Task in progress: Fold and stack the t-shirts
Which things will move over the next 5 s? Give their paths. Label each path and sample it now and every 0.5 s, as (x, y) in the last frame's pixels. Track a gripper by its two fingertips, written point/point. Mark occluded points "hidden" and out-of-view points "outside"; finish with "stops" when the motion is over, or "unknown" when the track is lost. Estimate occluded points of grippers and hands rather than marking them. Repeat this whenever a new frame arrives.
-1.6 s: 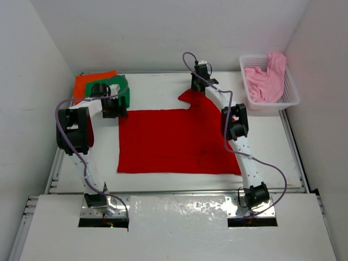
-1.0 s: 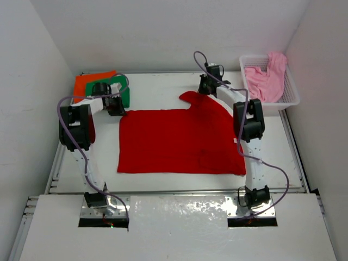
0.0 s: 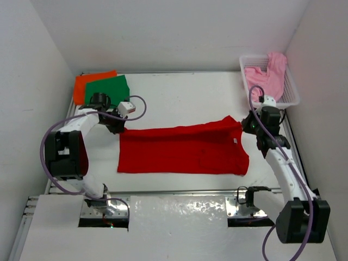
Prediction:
robot's left gripper: (124, 130)/(125, 131) (123, 142)/(124, 145) (115, 142)/(118, 148) (121, 152)/(123, 161) (118, 147)/(120, 154) (120, 151)/(120, 151) (121, 118)/(122, 119) (113, 116)/(114, 117) (117, 120)/(118, 121) (118, 153)/(118, 154) (114, 146)/(117, 154)
robot's right gripper: (243, 121)/(243, 121) (239, 138)/(240, 138) (239, 139)/(239, 140) (239, 141)/(240, 141) (239, 141)/(240, 141) (239, 140)/(239, 140) (239, 112)/(239, 112) (239, 108)/(239, 108) (235, 106)/(235, 106) (237, 138)/(237, 138) (236, 145)/(236, 145)

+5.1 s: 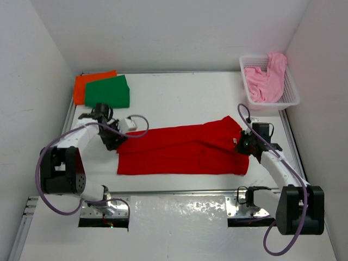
robot's left gripper: (114, 139)/(118, 148) (195, 115)/(197, 121) (223, 137)/(225, 144) (222, 142)/(224, 147) (223, 143)/(224, 146) (225, 139)/(226, 140) (221, 137)/(221, 138) (214, 147)/(215, 148) (208, 140)/(209, 141) (204, 137)/(205, 137) (200, 132)/(203, 134)
robot's right gripper: (235, 149)/(235, 149) (230, 158)/(231, 158) (230, 158)/(231, 159) (230, 158)/(231, 159) (231, 159)/(231, 159) (233, 155)/(233, 155) (234, 153)/(234, 153) (227, 163)/(227, 163) (229, 147)/(230, 147) (229, 133)/(229, 133) (227, 133)/(230, 133)

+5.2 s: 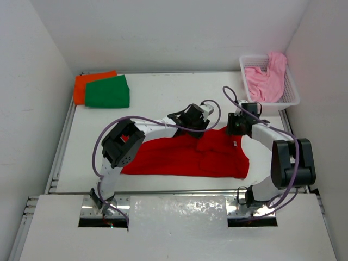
robot's right gripper: (226, 131)/(233, 131) (229, 143)/(232, 143) (225, 150)/(229, 151) (230, 152)/(231, 153) (239, 140)/(241, 141) (222, 129)/(222, 129) (233, 131)/(233, 131) (235, 128)/(235, 129) (229, 124)/(234, 125) (224, 134)/(228, 136) (228, 134)/(229, 134)

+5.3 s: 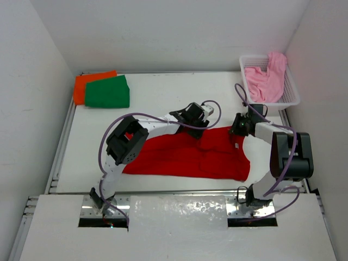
red t-shirt: (185, 154) (185, 153) (185, 153) (185, 153) (185, 153) (185, 153) (184, 152) (178, 149) (165, 141) (165, 127) (164, 127)
robot's left gripper: (196, 132)/(201, 136) (202, 125)/(206, 129) (202, 142)/(205, 146) (200, 142)/(203, 146) (202, 129)/(211, 138) (148, 112)/(157, 118) (118, 129)/(128, 134) (113, 135)/(122, 140) (107, 147)/(115, 155) (108, 155)/(118, 163) (107, 152)/(120, 162)
robot's right gripper: (229, 131)/(231, 132) (232, 127)/(236, 128) (222, 148)/(223, 148) (231, 149)/(231, 149) (240, 137)/(241, 138) (240, 163)/(249, 167) (238, 174)/(242, 177) (234, 161)/(236, 162) (222, 126)/(224, 126) (211, 91)/(215, 92) (205, 79)/(218, 84)

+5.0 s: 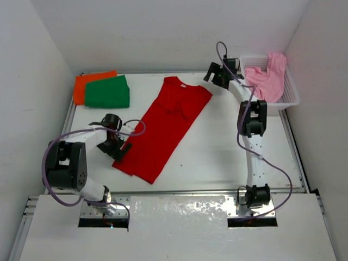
red t-shirt: (164, 127) (164, 127) (164, 127) (165, 128) (170, 129) (175, 131) (179, 133) (179, 133) (179, 132) (179, 126) (180, 116)
robot's left gripper: (107, 152)/(120, 162) (101, 134)/(119, 143) (92, 126)/(113, 133) (92, 127)/(113, 134) (94, 127)/(115, 134) (112, 110)/(129, 119) (151, 150)/(146, 166) (158, 174)/(149, 182) (157, 179)/(157, 180) (164, 146)/(164, 148) (163, 115)/(163, 116)
robot's right gripper: (205, 79)/(218, 84) (187, 118)/(204, 120) (160, 172)/(171, 177) (149, 174)/(156, 178) (159, 175)/(159, 175) (189, 177)/(189, 177) (197, 180)/(202, 181) (196, 180)/(201, 181) (196, 181)/(196, 181) (197, 150)/(197, 150) (200, 122)/(200, 122)

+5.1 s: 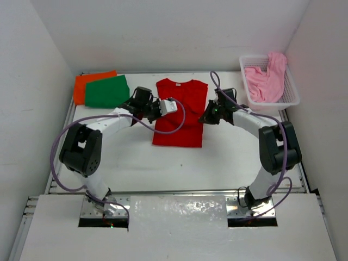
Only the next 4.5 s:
red t-shirt: (180, 114) (181, 113) (181, 113) (181, 113) (181, 113) (181, 113) (183, 118) (184, 131) (183, 149) (181, 140)
robot's left gripper: (163, 114)/(163, 115) (162, 114)/(163, 115) (157, 102)/(160, 109) (151, 95)/(154, 101) (158, 143)/(153, 152) (160, 140)/(157, 145) (158, 138)/(158, 139) (159, 162)/(158, 163) (162, 165)/(161, 167) (155, 125)/(156, 126)
robot's right gripper: (200, 120)/(200, 121) (201, 118)/(201, 118) (207, 110)/(211, 111) (192, 117)/(193, 117) (200, 143)/(210, 145) (195, 142)/(199, 144) (198, 145)/(198, 145) (204, 167)/(204, 167) (211, 172)/(212, 172) (205, 128)/(205, 128)

